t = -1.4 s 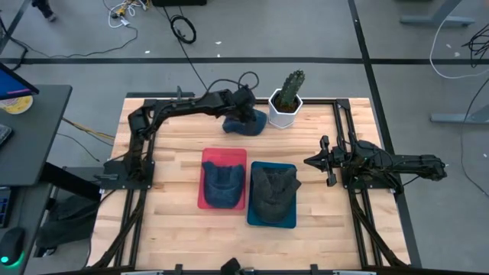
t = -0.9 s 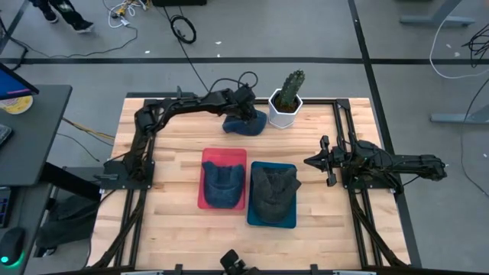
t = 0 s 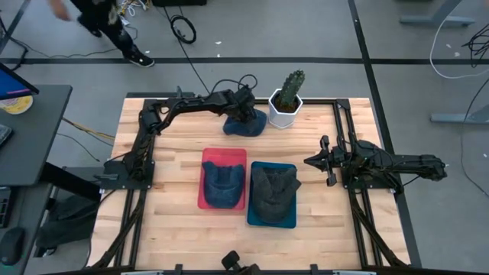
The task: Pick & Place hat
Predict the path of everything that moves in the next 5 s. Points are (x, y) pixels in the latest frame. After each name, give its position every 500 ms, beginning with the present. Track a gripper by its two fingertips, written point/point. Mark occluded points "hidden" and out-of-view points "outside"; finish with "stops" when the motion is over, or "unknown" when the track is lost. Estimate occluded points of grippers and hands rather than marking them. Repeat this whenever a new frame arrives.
blue denim cap: (245, 123) (238, 138) (231, 152) (226, 165) (224, 176) (222, 187) (222, 190) (223, 190) (225, 189) (226, 192) (228, 205)
red plastic tray: (222, 179) (222, 179) (222, 179) (222, 179) (222, 179) (222, 179) (223, 179) (224, 179) (225, 180) (225, 184) (225, 197)
robot's left gripper: (248, 122)/(248, 123) (245, 127)/(245, 127) (228, 141)/(228, 141) (225, 169)/(225, 170) (222, 186)/(222, 186) (219, 189)/(219, 189) (222, 190)/(222, 191) (219, 185)/(218, 189) (221, 185)/(219, 195) (229, 194)/(230, 204) (232, 204)/(231, 215)

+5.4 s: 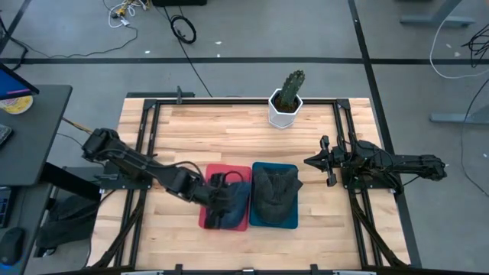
robot's left gripper: (231, 199)/(230, 211) (229, 195)/(227, 206) (211, 187)/(207, 199) (195, 179)/(192, 190) (191, 175)/(188, 185) (192, 167)/(189, 177) (193, 162)/(190, 171) stops

